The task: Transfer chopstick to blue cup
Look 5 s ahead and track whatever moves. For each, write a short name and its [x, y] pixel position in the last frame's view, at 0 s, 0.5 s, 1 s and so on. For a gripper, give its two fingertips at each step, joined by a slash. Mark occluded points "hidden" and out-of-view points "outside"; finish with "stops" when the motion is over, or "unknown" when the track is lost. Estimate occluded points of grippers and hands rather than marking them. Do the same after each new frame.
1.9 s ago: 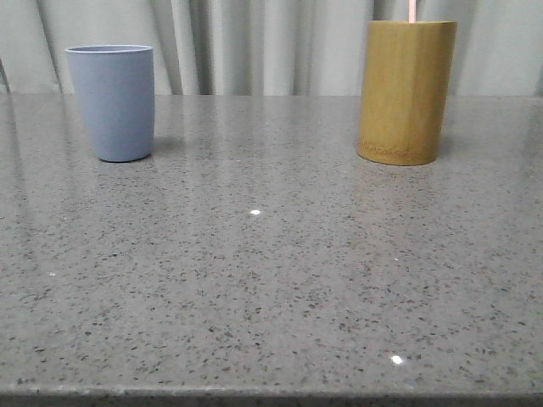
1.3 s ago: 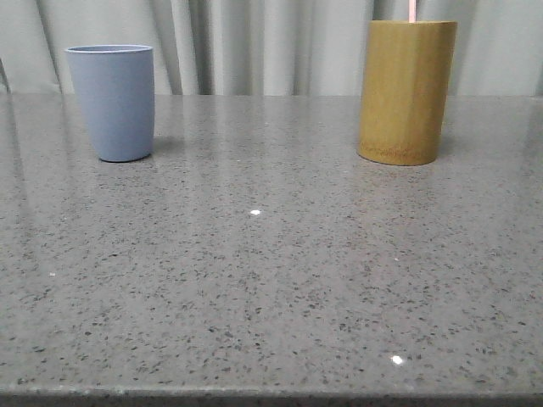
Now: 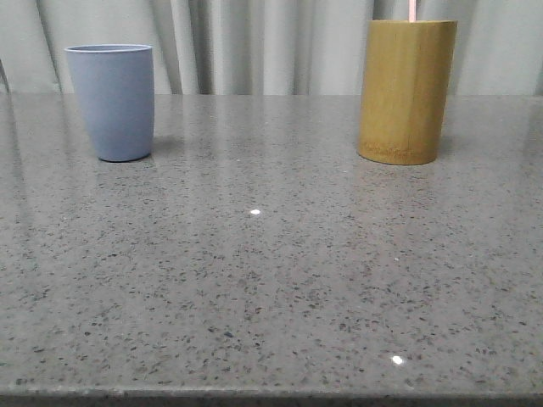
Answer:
blue cup: [115, 102] [115, 102] [115, 102] [115, 102] [115, 100] [114, 98] [113, 96] [204, 97] [262, 99] [269, 100] [271, 102]
black gripper: outside outside outside outside outside outside [66, 70]/[81, 64] [161, 73]/[176, 68] [217, 76]/[238, 70] [215, 62]/[247, 56] [214, 39]/[248, 36]

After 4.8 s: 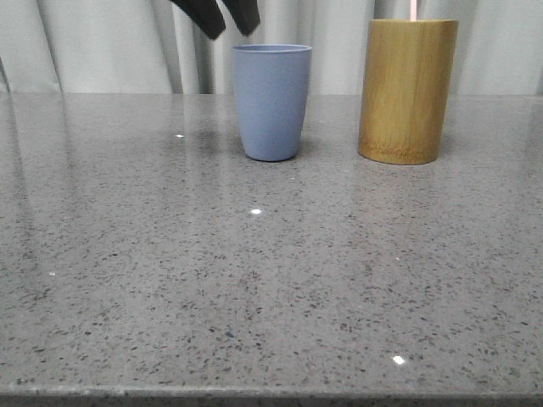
pink chopstick: [411, 59] [411, 59] [411, 59] [411, 59] [411, 59] [413, 59] [417, 57] [418, 28] hidden hidden [277, 13]

